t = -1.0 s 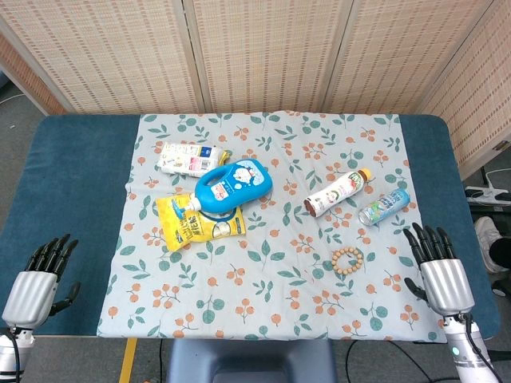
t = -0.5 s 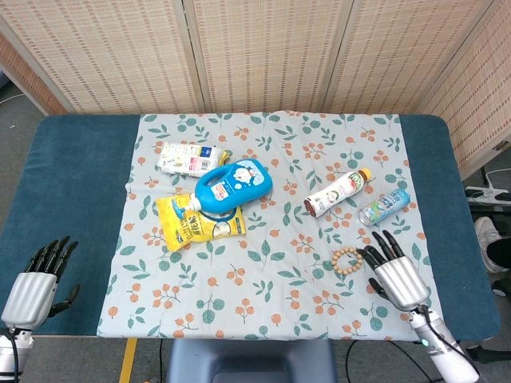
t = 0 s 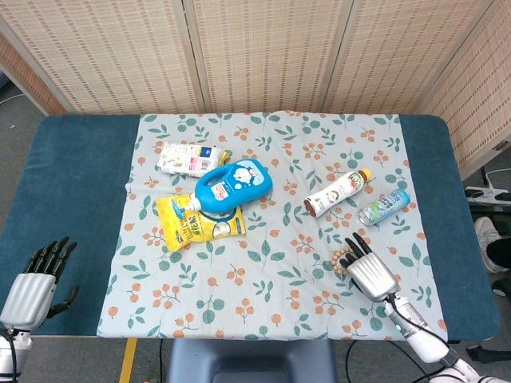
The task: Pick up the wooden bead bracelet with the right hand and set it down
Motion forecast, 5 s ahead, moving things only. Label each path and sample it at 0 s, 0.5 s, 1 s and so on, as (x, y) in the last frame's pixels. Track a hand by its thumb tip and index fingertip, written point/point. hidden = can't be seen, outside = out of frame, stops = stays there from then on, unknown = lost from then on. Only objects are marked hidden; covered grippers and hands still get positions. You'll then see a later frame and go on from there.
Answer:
wooden bead bracelet: (347, 260) (347, 261) (343, 266) (334, 267) (310, 255) (305, 261) (302, 270) (303, 273) (302, 275) (299, 278) (294, 282)
right robot hand: (351, 279)/(341, 260) (349, 274)/(343, 259) (344, 274)/(339, 261) (332, 273)/(330, 258) (305, 259)/(312, 250) (296, 266)/(306, 256) (292, 274)/(303, 264) (291, 277)/(303, 268) (290, 283)/(301, 279) (287, 288)/(300, 292) (284, 292)/(296, 299)

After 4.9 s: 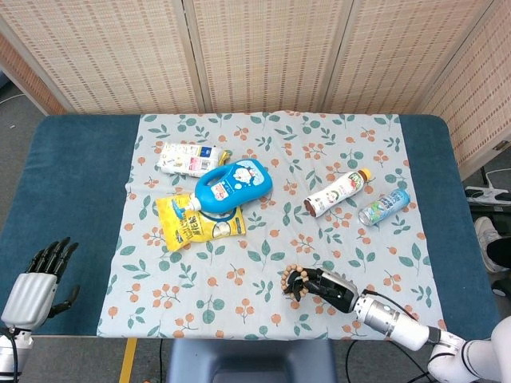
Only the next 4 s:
wooden bead bracelet: (295, 281) (289, 287) (286, 290) (288, 291) (295, 275) (312, 254) (329, 243) stops
right robot hand: (285, 291)/(297, 298) (278, 295)/(292, 303) (274, 297)/(289, 307) (276, 298)/(290, 309) (299, 285)/(294, 297) (316, 266)/(307, 255) (335, 257)/(321, 242) (354, 265)/(334, 235) (370, 273)/(356, 235)

